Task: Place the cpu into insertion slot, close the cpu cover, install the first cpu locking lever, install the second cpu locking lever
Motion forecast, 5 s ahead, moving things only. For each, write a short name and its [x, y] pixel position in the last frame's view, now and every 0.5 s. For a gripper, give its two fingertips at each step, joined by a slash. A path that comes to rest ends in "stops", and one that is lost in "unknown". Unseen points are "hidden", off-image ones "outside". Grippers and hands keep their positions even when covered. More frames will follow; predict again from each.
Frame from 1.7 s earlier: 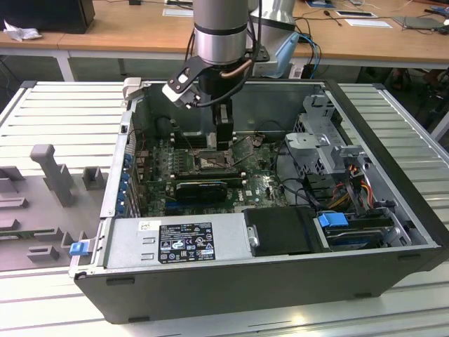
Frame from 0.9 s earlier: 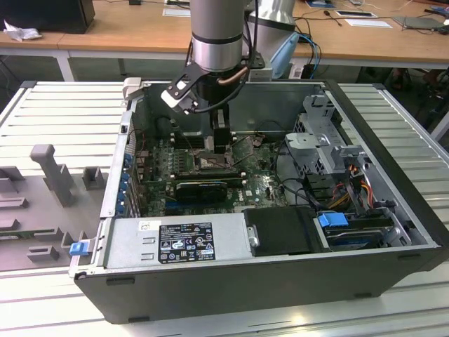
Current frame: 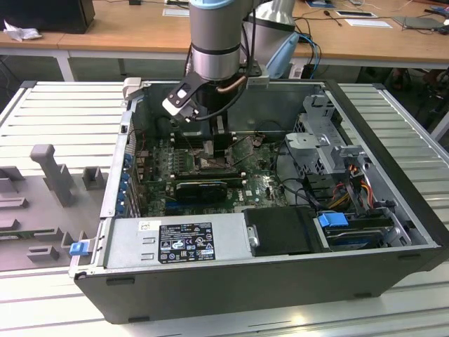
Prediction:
silver CPU chip: [215, 148] [214, 153] [212, 156] stops
gripper: [219, 158]/[216, 144] [215, 163]/[213, 149] [214, 166]/[213, 151] [214, 167]/[213, 153] [215, 168]/[213, 154] [214, 169]/[213, 155] [214, 169]/[213, 155] [214, 169]/[212, 153] [214, 168]/[212, 152] [214, 166]/[213, 150] [214, 162]/[213, 153]

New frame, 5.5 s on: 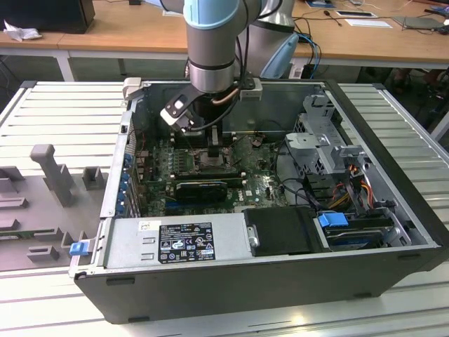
gripper: [214, 157]/[214, 156] [214, 155]/[214, 155] [214, 153]/[214, 153] [217, 153]/[217, 153] [217, 153]/[217, 153] [217, 152]/[217, 152] [217, 152]/[217, 151] [217, 150]/[217, 150] stops

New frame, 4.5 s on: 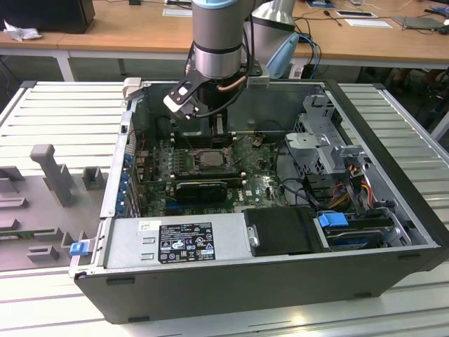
gripper: [217, 148]/[217, 148] [219, 148]/[219, 147] [220, 146]/[220, 146] [220, 143]/[220, 143] [220, 141]/[220, 140] [220, 139]/[220, 139] [223, 138]/[223, 138] [231, 138]/[231, 138] [241, 138]/[241, 138] [252, 140]/[252, 139] [259, 141]/[259, 141]

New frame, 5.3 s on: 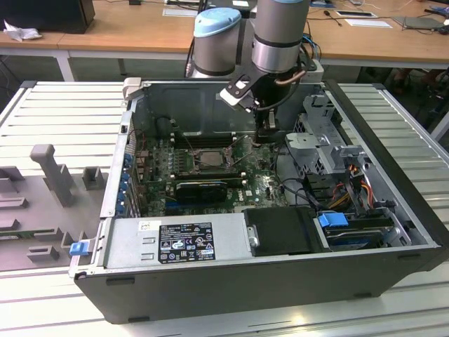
metal CPU cover: [240, 150] [238, 149] [236, 148] [234, 148] [230, 147] [215, 151] [213, 156] stops
gripper: [260, 144]/[260, 143] [258, 145]/[258, 145] [253, 146]/[253, 145] [250, 146]/[250, 145] [242, 146]/[242, 146] [231, 147]/[231, 147] [228, 150]/[228, 150] [220, 152]/[220, 152] [216, 152]/[216, 152] [212, 152]/[212, 152] [212, 150]/[212, 149]

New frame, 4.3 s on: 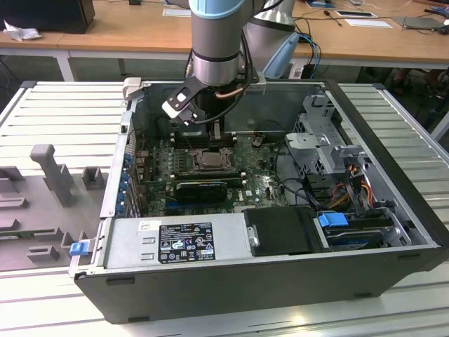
gripper: [214, 152]/[214, 152] [212, 152]/[212, 152] [212, 145]/[212, 145] [213, 138]/[213, 138] stops

